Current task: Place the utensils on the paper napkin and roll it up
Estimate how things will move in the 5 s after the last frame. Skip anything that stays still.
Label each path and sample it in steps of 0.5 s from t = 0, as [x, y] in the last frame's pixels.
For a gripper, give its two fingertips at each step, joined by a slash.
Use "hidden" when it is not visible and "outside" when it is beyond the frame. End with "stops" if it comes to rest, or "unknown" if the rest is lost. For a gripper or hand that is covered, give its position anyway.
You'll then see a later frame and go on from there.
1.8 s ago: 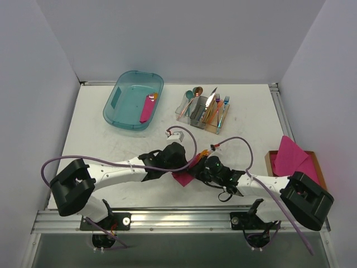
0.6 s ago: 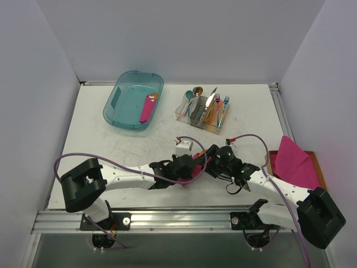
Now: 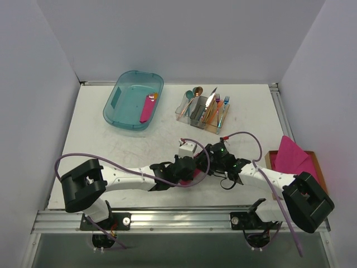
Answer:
left gripper: [190, 176]/[194, 173] [189, 178]/[192, 174] [189, 178]/[192, 174] [185, 182]/[191, 170] [182, 186]/[189, 167] [182, 188]/[189, 173] [182, 187]/[189, 173] [183, 185]/[188, 175] [183, 184]/[187, 177] [181, 185]/[185, 177] [177, 179]/[181, 172]
right gripper: [195, 162]/[201, 155] [194, 162]/[200, 156] [195, 164]/[199, 158] [195, 164]/[199, 159] [195, 165]/[199, 161] [193, 166]/[197, 163] [192, 167]/[196, 163] [193, 168]/[197, 164] [196, 172]/[199, 168] [198, 175]/[201, 171] [198, 175]/[201, 171]

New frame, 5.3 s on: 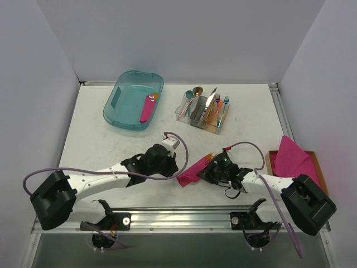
pink napkin roll with orange utensils: [195, 171] [195, 171] [195, 171] [195, 170] [196, 170] [197, 171] [199, 171] [202, 171] [205, 171] stops
left gripper: [174, 173]/[177, 168] [179, 177]/[182, 173] [179, 183]/[181, 179] [177, 183]/[180, 179] [180, 176]/[185, 165] [186, 176]/[192, 165] [188, 176]/[195, 165] [194, 176]/[201, 166] [197, 177]/[204, 166] stops
right gripper: [197, 175]/[201, 171] [197, 175]/[201, 171] [198, 175]/[201, 171] [198, 174]/[201, 171] [199, 174]/[202, 171] [200, 174]/[204, 171] [202, 174]/[205, 171] [207, 176]/[211, 171] [214, 176]/[217, 169] [214, 171]/[217, 164] [211, 166]/[215, 158]

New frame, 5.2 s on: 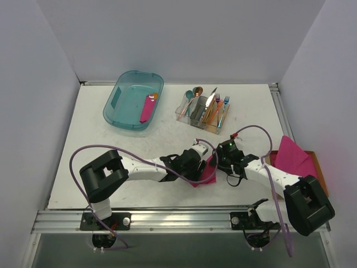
pink napkin roll with orange utensils: [206, 170] [205, 171] [204, 172] [204, 170] [204, 168] [201, 161] [194, 156] [190, 156] stops
left gripper: [197, 178]/[205, 166] [198, 178]/[205, 166] [198, 179]/[205, 167] [190, 178]/[196, 167] [173, 174]/[179, 164] [173, 167]/[180, 162] [181, 163]/[186, 159] [187, 159]/[190, 156] [189, 157]/[192, 154] stops
right gripper: [210, 164]/[214, 156] [209, 164]/[213, 157] [208, 165]/[212, 159] [208, 163]/[211, 158] [208, 159]/[210, 156] [203, 153]/[205, 150] [194, 148]/[196, 146] [189, 147]/[191, 145] [188, 148]/[189, 146] [188, 148]/[190, 146] [191, 149]/[192, 146]

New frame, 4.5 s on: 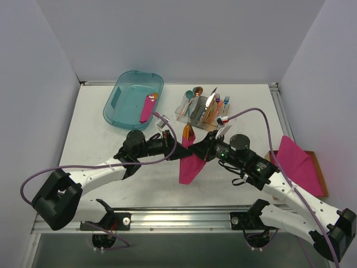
pink napkin roll with orange utensils: [190, 156] [190, 157] [188, 157] [185, 154] [184, 152] [183, 152] [183, 151] [181, 152] [179, 151] [179, 148] [178, 144]
left gripper: [191, 155]/[192, 152] [191, 155]/[192, 153] [189, 155]/[190, 153] [187, 153]/[189, 151] [187, 151]/[188, 150] [187, 151]/[188, 149] [186, 151]/[187, 149] [185, 151]/[186, 149] [184, 151]/[185, 149] [183, 147]/[184, 145] [181, 143]/[182, 141]
right gripper: [188, 148]/[190, 146] [191, 149]/[193, 146] [192, 150]/[194, 147] [190, 154]/[191, 151] [187, 157]/[189, 154] [185, 157]/[187, 155] [183, 157]/[185, 155] [181, 158]/[183, 156] [181, 160]/[182, 157] stops

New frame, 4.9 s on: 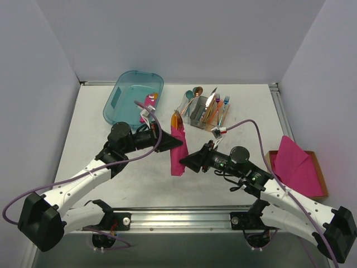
right gripper: [179, 162]/[181, 160] [183, 162]/[186, 158] [187, 155]/[189, 152] [183, 153]/[185, 150] [179, 152]/[181, 149] [176, 152]/[178, 150] [174, 154]/[176, 151] [172, 155]/[174, 152] [174, 155]/[176, 152] stops

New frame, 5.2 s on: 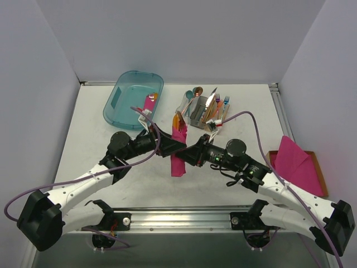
pink napkin roll with orange utensils: [179, 145] [179, 145] [179, 146] [177, 147] [177, 146] [177, 146] [177, 145] [177, 145] [177, 144] [176, 143] [165, 133]
left gripper: [186, 146]/[183, 144] [189, 146]/[186, 143] [188, 146]/[187, 144] [187, 146]/[186, 144] [186, 145]/[185, 143] [186, 145]/[186, 142] [187, 143]/[186, 141] [187, 144]/[185, 141] [187, 145]/[184, 142] [188, 145]/[186, 142] [176, 133]/[175, 131]
right gripper: [175, 155]/[176, 153] [175, 155]/[176, 152] [174, 156]/[177, 153] [173, 158]/[177, 154] [172, 158]/[175, 155] [171, 159]/[174, 156] [171, 159]/[173, 156] [171, 159]/[173, 157] [171, 159]/[173, 157] [171, 158]/[174, 155] [170, 157]/[181, 147]

